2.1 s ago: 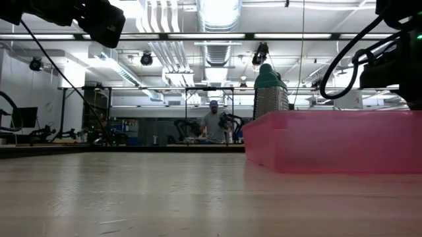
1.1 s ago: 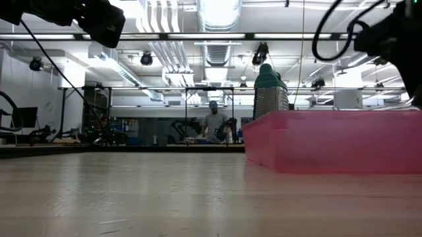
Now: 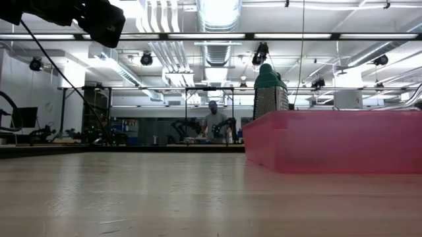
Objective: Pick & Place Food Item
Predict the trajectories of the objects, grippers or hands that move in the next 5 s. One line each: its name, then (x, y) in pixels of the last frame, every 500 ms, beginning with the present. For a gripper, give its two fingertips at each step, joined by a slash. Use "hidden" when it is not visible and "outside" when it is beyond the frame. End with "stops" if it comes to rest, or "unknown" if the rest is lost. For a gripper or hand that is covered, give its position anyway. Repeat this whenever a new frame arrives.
robot's left gripper: (122, 13)/outside (122, 13)/outside (123, 12)/outside outside outside outside outside outside outside outside outside
robot's right gripper: outside outside outside outside (203, 0)/(203, 1) (202, 5)/(202, 4) (201, 5)/(202, 6) (205, 16)/(206, 17) (209, 26)/(210, 26) stops

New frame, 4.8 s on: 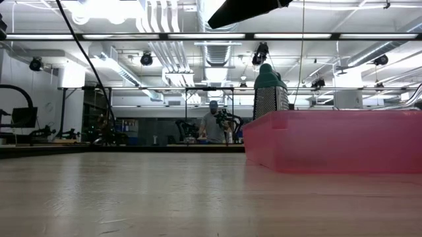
tan bagel: hidden hidden hidden (48, 0) (90, 0) (148, 2) (151, 12) (162, 11) (162, 8) (163, 6) (163, 5)
robot's left gripper: outside outside outside outside outside outside (143, 4)/(139, 3) outside outside outside outside
robot's right gripper: (210, 27)/(210, 28) (210, 28)/(210, 28) (210, 30)/(210, 30) (206, 28)/(210, 28) (208, 27)/(206, 27) (209, 27)/(205, 27) (204, 21)/(200, 19) (177, 14)/(176, 9) (169, 23)/(167, 14) (165, 12)/(164, 9) (165, 12)/(165, 10)

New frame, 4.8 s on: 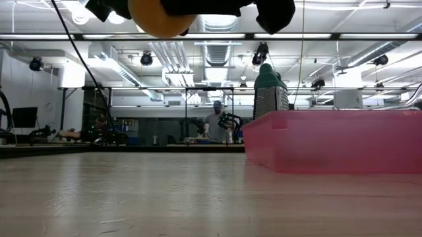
tan bagel: (163, 5) (164, 5) (175, 13) (198, 21) (242, 9) (318, 0) (351, 15) (372, 51) (389, 87) (400, 109) hidden
robot's left gripper: outside outside outside (189, 12)/outside outside outside outside outside outside outside outside
robot's right gripper: (165, 12)/(165, 9) (167, 14)/(167, 12) (170, 20)/(169, 17) (200, 34)/(200, 32) (247, 17)/(246, 15) (323, 5)/(323, 7) (354, 21)/(357, 23) (375, 52)/(380, 52) (400, 97)/(406, 98) (412, 112)/(419, 113) (394, 117)/(400, 117)

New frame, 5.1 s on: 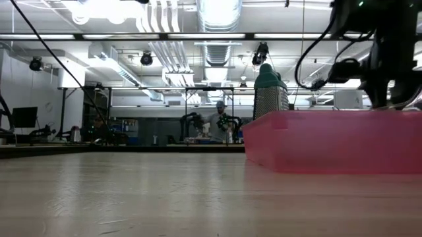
robot's left gripper: outside outside outside outside outside outside (99, 63)/(90, 44) (21, 57)/(19, 37) outside outside outside
robot's right gripper: (384, 123)/(390, 124) (384, 138)/(392, 138) (375, 137)/(396, 139) (385, 133)/(411, 134) (364, 88)/(379, 90) (296, 38)/(303, 45) (261, 45)/(266, 52) (243, 86)/(247, 90) (237, 81)/(241, 86) (233, 74)/(237, 80) (233, 75)/(238, 80)

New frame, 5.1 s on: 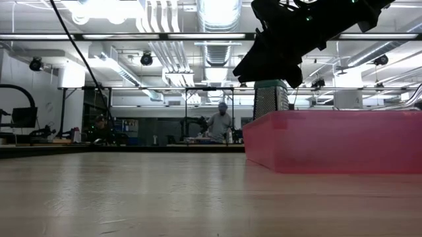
pale glossy bagel: hidden hidden hidden hidden hidden hidden (79, 0) hidden hidden hidden (167, 3)
robot's left gripper: outside outside outside outside outside outside outside outside outside outside (141, 1)/outside

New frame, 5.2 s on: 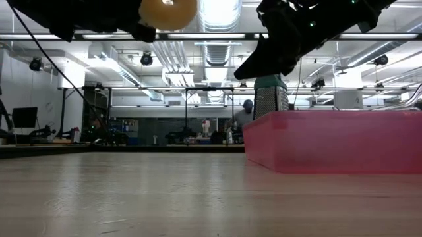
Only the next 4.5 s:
pale glossy bagel: (167, 3) (191, 20) (191, 16) (191, 17) (189, 15) (188, 9) (187, 4) (186, 2) (188, 6) (188, 6)
robot's left gripper: (148, 5)/(145, 3) (172, 21)/(169, 20) (171, 18)/(169, 17) (171, 18)/(169, 17) (170, 18)/(168, 17) (170, 18)/(168, 17) (171, 13)/(168, 12) (165, 4)/(162, 3) (168, 12)/(165, 10) (167, 8)/(164, 6)
robot's right gripper: (234, 77)/(236, 78) (234, 75)/(235, 76) (230, 69)/(233, 72) (229, 68)/(233, 72) (222, 47)/(223, 55) (216, 32)/(218, 41) (220, 28)/(218, 39) (217, 20)/(216, 32) (212, 2)/(211, 16) (221, 28)/(219, 40)

